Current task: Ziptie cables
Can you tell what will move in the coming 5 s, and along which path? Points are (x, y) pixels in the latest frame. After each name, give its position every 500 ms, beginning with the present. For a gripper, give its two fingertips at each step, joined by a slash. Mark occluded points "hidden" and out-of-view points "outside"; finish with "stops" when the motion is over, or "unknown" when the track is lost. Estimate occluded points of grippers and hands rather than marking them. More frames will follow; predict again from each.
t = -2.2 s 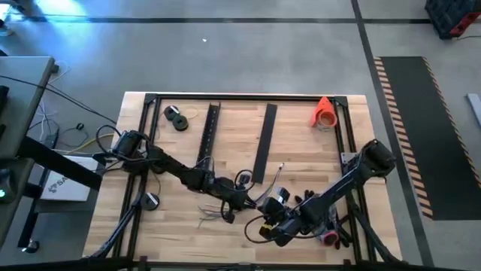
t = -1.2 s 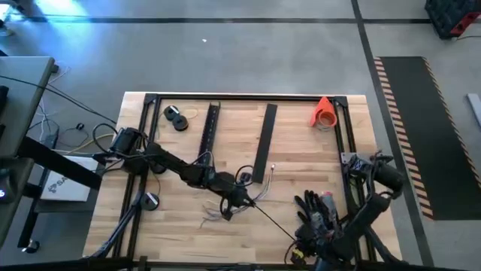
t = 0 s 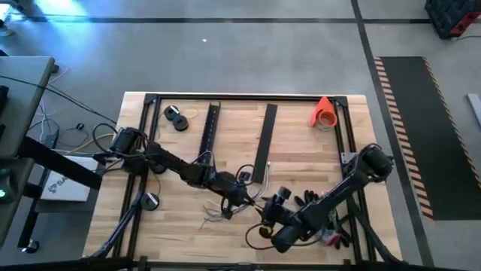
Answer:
black zip tie: (269, 212) (268, 211) (268, 211) (268, 210) (266, 212) (265, 216) (267, 219) (268, 221) (269, 223) (271, 225) (272, 226)
black slotted cable duct: (207, 144) (207, 144) (207, 144) (207, 144) (207, 144) (207, 144) (207, 144) (207, 144) (212, 155) (216, 170) (221, 175)
left gripper: (255, 202)/(253, 205) (255, 200)/(253, 203) (255, 200)/(252, 206) (255, 201)/(252, 206) (252, 199)/(250, 202) (247, 196)/(245, 200) (238, 180)/(233, 186) (220, 146)/(204, 148) (217, 152)/(211, 159) (221, 166)/(218, 175) (233, 174)/(230, 186)
right gripper: (261, 197)/(255, 208) (257, 202)/(256, 204) (258, 203)/(256, 205) (258, 204)/(257, 206) (264, 213)/(262, 215) (272, 225)/(271, 227) (271, 221)/(268, 226) (269, 216)/(264, 227) (272, 202)/(266, 213) (277, 193)/(272, 205) (280, 171)/(275, 188)

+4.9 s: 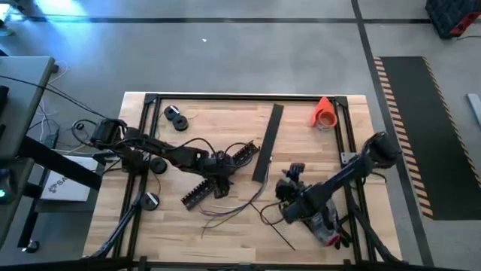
bundle of thin cables: (240, 199) (240, 199) (240, 199) (240, 200) (238, 200) (226, 216) (226, 216) (229, 219) (241, 219) (247, 224) (247, 226)
black zip tie: (272, 226) (272, 226) (272, 226) (270, 229) (264, 238) (239, 248) (239, 249) (243, 246) (258, 242) (260, 247) (258, 249)
left gripper: (232, 172)/(229, 184) (235, 179)/(234, 194) (243, 190)/(240, 203) (248, 201)/(244, 210) (245, 209)/(243, 212) (230, 223)/(228, 225) (230, 223)/(228, 225) (229, 221)/(227, 224) (225, 222)/(223, 225) (218, 226)/(217, 229) (211, 226)/(210, 229)
right gripper: (283, 171)/(277, 188) (272, 172)/(267, 188) (274, 181)/(271, 195) (278, 192)/(276, 205) (279, 202)/(278, 215) (265, 193)/(265, 205) (261, 188)/(261, 198) (268, 203)/(269, 206) (284, 206)/(285, 209) (291, 211)/(292, 214) (292, 208)/(293, 211)

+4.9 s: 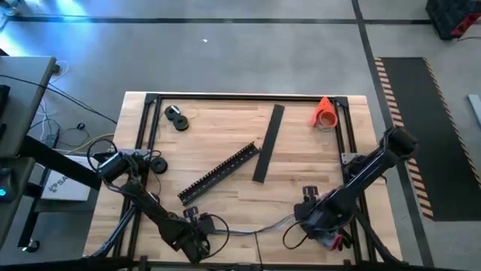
bundle of thin cables: (250, 230) (237, 212) (228, 200) (234, 205) (239, 202) (241, 195) (240, 193) (225, 191) (210, 182) (214, 177) (217, 175)
black zip tie: (259, 252) (258, 234) (257, 223) (263, 233) (273, 222) (273, 205) (270, 203) (252, 209) (233, 206) (238, 199) (240, 195)
left gripper: (214, 228)/(213, 231) (199, 219)/(198, 222) (189, 215)/(189, 218) (209, 220)/(209, 226) (232, 206)/(234, 213) (239, 196)/(240, 200) (230, 202)/(231, 205) (211, 204)/(212, 207) (191, 197)/(193, 200) stops
right gripper: (295, 213)/(295, 216) (281, 186)/(282, 188) (271, 167)/(272, 169) (277, 175)/(277, 178) (274, 174)/(275, 177) (274, 165)/(275, 167) (277, 157)/(277, 160) (263, 155)/(263, 157) (245, 152)/(246, 154) (247, 145)/(248, 147) (248, 142)/(250, 144)

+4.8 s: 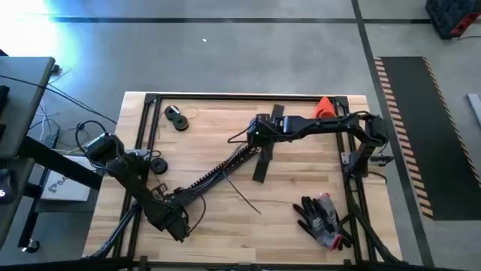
bundle of thin cables: (216, 174) (217, 177) (218, 175) (220, 174) (221, 173) (221, 172) (222, 173) (223, 173) (223, 172) (223, 171) (223, 167)
flat black duct cover: (268, 143) (268, 143) (268, 143) (268, 143) (268, 143) (269, 143) (269, 144) (269, 144) (269, 144) (270, 144) (278, 146)
left gripper: (190, 194)/(192, 197) (186, 196)/(187, 199) (186, 195)/(189, 201) (185, 193)/(192, 202) (202, 178)/(210, 191) (217, 169)/(223, 180) (225, 168)/(226, 173) (224, 168)/(224, 176) (217, 170)/(219, 181) (213, 172)/(216, 181) (212, 165)/(214, 175)
right gripper: (247, 141)/(249, 143) (250, 144)/(251, 146) (252, 143)/(254, 146) (264, 136)/(265, 148) (267, 168)/(267, 178) (269, 187)/(268, 195) (269, 188)/(268, 195) (267, 190)/(266, 198) (263, 193)/(262, 202) (259, 191)/(258, 205) (257, 177)/(253, 190)

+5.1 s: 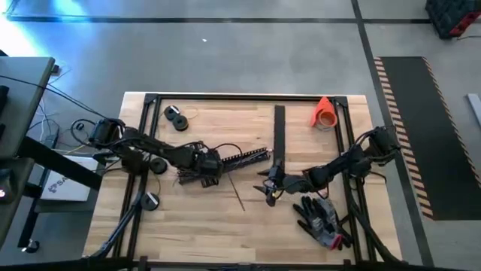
black zip tie: (234, 189) (233, 187) (233, 187) (233, 187) (233, 187) (233, 187) (224, 193) (218, 199) stops
flat black duct cover: (280, 146) (280, 146) (280, 146) (280, 146) (286, 146) (291, 147) (287, 150) (282, 152) (281, 153) stops
left gripper: (211, 163)/(213, 173) (218, 162)/(220, 171) (220, 161)/(222, 170) (222, 161)/(224, 170) (222, 161)/(224, 170) (222, 161)/(225, 170) (222, 165)/(222, 175) (221, 168)/(221, 178) stops
right gripper: (257, 173)/(253, 187) (274, 156)/(272, 167) (275, 136)/(280, 149) (273, 140)/(286, 143) (278, 141)/(289, 141) (283, 143)/(292, 140) (280, 149)/(287, 143) (271, 154)/(278, 144) stops

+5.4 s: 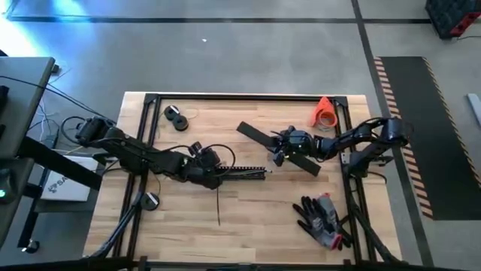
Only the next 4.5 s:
flat black duct cover: (278, 149) (271, 152) (251, 159) (215, 168) stops
left gripper: (222, 167)/(222, 179) (212, 156)/(211, 172) (181, 144)/(186, 150) (171, 162)/(171, 173) (174, 163)/(173, 175) stops
right gripper: (271, 150)/(276, 142) (264, 154)/(268, 145) (243, 162)/(247, 152) (208, 172)/(210, 161) (206, 174)/(208, 163) (204, 176)/(206, 165) (205, 176)/(207, 164) (204, 172)/(205, 165) stops

